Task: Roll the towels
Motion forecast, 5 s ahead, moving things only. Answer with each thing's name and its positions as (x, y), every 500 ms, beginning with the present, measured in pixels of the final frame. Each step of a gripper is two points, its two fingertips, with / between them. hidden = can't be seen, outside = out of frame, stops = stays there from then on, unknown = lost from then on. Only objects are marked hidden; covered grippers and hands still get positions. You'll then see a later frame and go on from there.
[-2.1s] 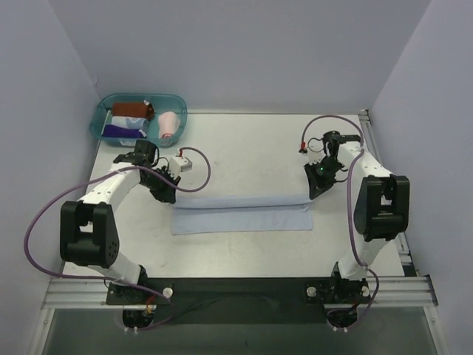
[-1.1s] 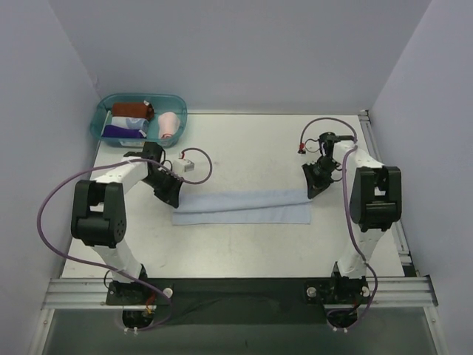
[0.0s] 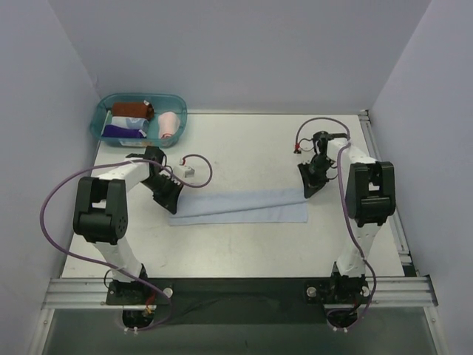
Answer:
robot's left gripper: (174, 212)/(175, 212) (174, 202)/(175, 203) (175, 211)/(175, 212) (174, 207)/(175, 207) (173, 208)/(174, 209) (174, 213)/(175, 213) (174, 206)/(175, 207) (171, 215)/(177, 218) (169, 199)/(177, 204) (171, 202)/(179, 205) (175, 202)/(181, 204)
robot's right gripper: (307, 198)/(307, 198) (306, 205)/(306, 205) (304, 216)/(304, 216) (305, 201)/(305, 201) (303, 221)/(303, 221) (306, 210)/(306, 210) (310, 200)/(310, 200) (303, 213)/(312, 210) (308, 191)/(316, 189) (304, 195)/(312, 194) (304, 196)/(310, 196)

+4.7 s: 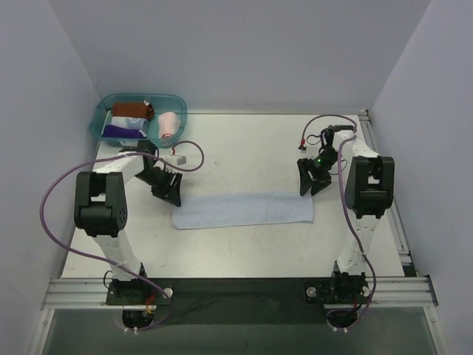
light blue towel: (242, 209) (245, 209) (245, 209) (246, 201) (244, 197) (244, 196) (245, 194) (246, 190) (246, 187) stops
robot's left gripper: (173, 202)/(181, 205) (175, 202)/(181, 203) (178, 203)/(178, 203) (174, 196)/(174, 196) (176, 189)/(176, 189) (175, 189)/(178, 189) (179, 184)/(179, 184) (178, 175)/(178, 175) (179, 171)/(180, 171) (171, 174)/(179, 173) (182, 183)/(187, 185)
robot's right gripper: (302, 196)/(310, 196) (307, 197)/(312, 197) (309, 198)/(309, 198) (314, 188)/(314, 188) (310, 186)/(310, 186) (309, 186)/(311, 187) (311, 188)/(311, 188) (313, 186)/(313, 186) (311, 185)/(314, 185) (310, 187)/(320, 189) (306, 194)/(309, 195)

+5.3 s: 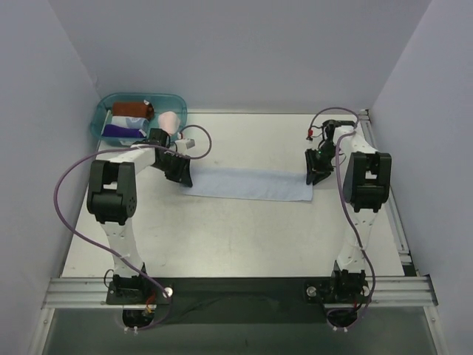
light blue towel: (247, 184) (249, 198) (250, 200) (250, 200) (250, 201) (250, 202) (250, 201) (250, 201) (251, 198) stops
robot's left gripper: (188, 185)/(192, 186) (190, 210)/(194, 211) (185, 187)/(193, 191) (182, 193)/(188, 200) (183, 196)/(188, 204) (182, 199)/(185, 207) (184, 194)/(186, 203) (187, 198)/(187, 198) (183, 155)/(183, 155) (183, 219)/(183, 219) (183, 174)/(183, 174)
robot's right gripper: (308, 185)/(312, 185) (311, 186)/(321, 186) (304, 176)/(315, 172) (302, 179)/(308, 170) (305, 182)/(307, 176) (306, 183)/(307, 179) (307, 186)/(307, 184) (307, 186)/(307, 186) (316, 152)/(316, 152) (312, 213)/(312, 213) (317, 169)/(317, 168)

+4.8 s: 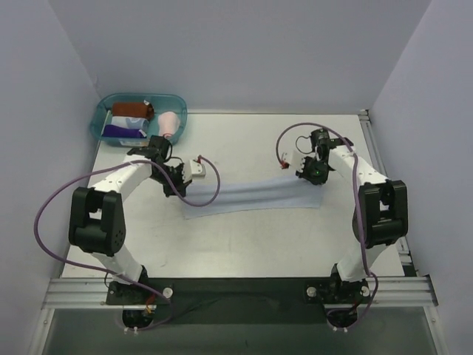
light blue towel: (253, 197) (253, 197) (250, 208) (248, 203) (248, 202) (248, 201) (253, 200) (261, 194) (252, 195) stops
robot's left gripper: (184, 196)/(184, 196) (181, 184)/(181, 184) (183, 201)/(183, 201) (182, 191)/(184, 194) (172, 185)/(181, 191) (178, 190)/(187, 197) (178, 188)/(187, 195) (180, 187)/(190, 195) (190, 196)/(196, 200) (191, 198)/(199, 201) (192, 200)/(200, 204)
robot's right gripper: (315, 184)/(315, 184) (323, 188)/(323, 188) (311, 201)/(311, 201) (307, 189)/(313, 182) (322, 180)/(327, 180) (310, 193)/(316, 194) (312, 195)/(312, 195) (326, 178)/(326, 178) (283, 177)/(283, 177) (262, 183)/(262, 183) (255, 187)/(259, 188)

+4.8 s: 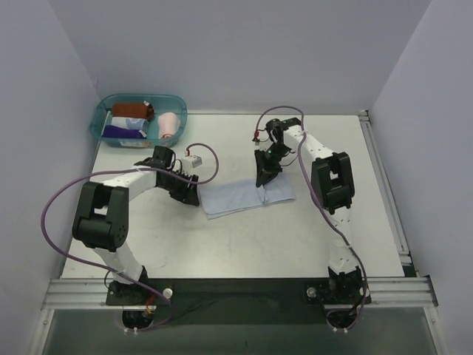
light blue towel: (248, 195) (249, 195) (249, 197) (247, 197) (245, 196) (244, 197) (241, 192) (242, 193) (242, 193) (241, 195) (239, 199)
robot's left gripper: (192, 200)/(199, 204) (203, 199)/(210, 204) (212, 202)/(217, 205) (212, 175)/(218, 180) (207, 189)/(213, 193) (219, 180)/(224, 183) (209, 172)/(216, 179) (216, 211)/(216, 230) (231, 228)/(226, 242) (233, 234)/(233, 234) (232, 242)/(232, 242)
robot's right gripper: (258, 187)/(258, 187) (256, 175)/(261, 176) (275, 179)/(276, 179) (258, 207)/(266, 208) (276, 204)/(281, 204) (264, 219)/(268, 220) (258, 193)/(263, 194) (243, 208)/(247, 209) (244, 208)/(247, 210) (245, 212)/(247, 213) (249, 210)/(252, 210)

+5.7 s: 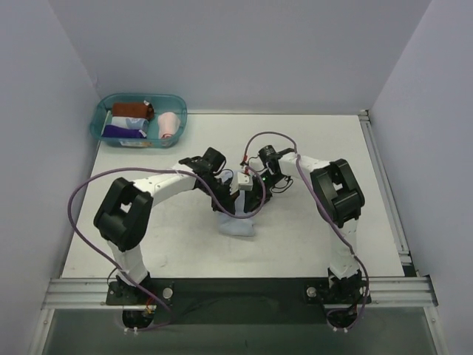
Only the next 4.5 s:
light blue towel: (236, 204) (236, 202) (236, 200) (234, 200) (229, 198) (228, 195) (228, 196) (232, 198) (230, 200) (226, 205)
robot's left gripper: (234, 214)/(234, 214) (232, 214)/(232, 214) (231, 212)/(231, 212) (231, 212)/(231, 212) (216, 207)/(220, 217) (229, 221)/(228, 235) (230, 223)/(230, 226) (228, 227)/(228, 228) (227, 226)/(227, 226) (224, 231)/(224, 231)
robot's right gripper: (246, 212)/(249, 212) (256, 206)/(260, 207) (250, 206)/(253, 208) (240, 212)/(241, 212) (239, 213)/(240, 213) (239, 215)/(239, 215) (239, 215)/(239, 215) (268, 199)/(271, 202) (274, 208)/(280, 202) (255, 243)/(256, 230)

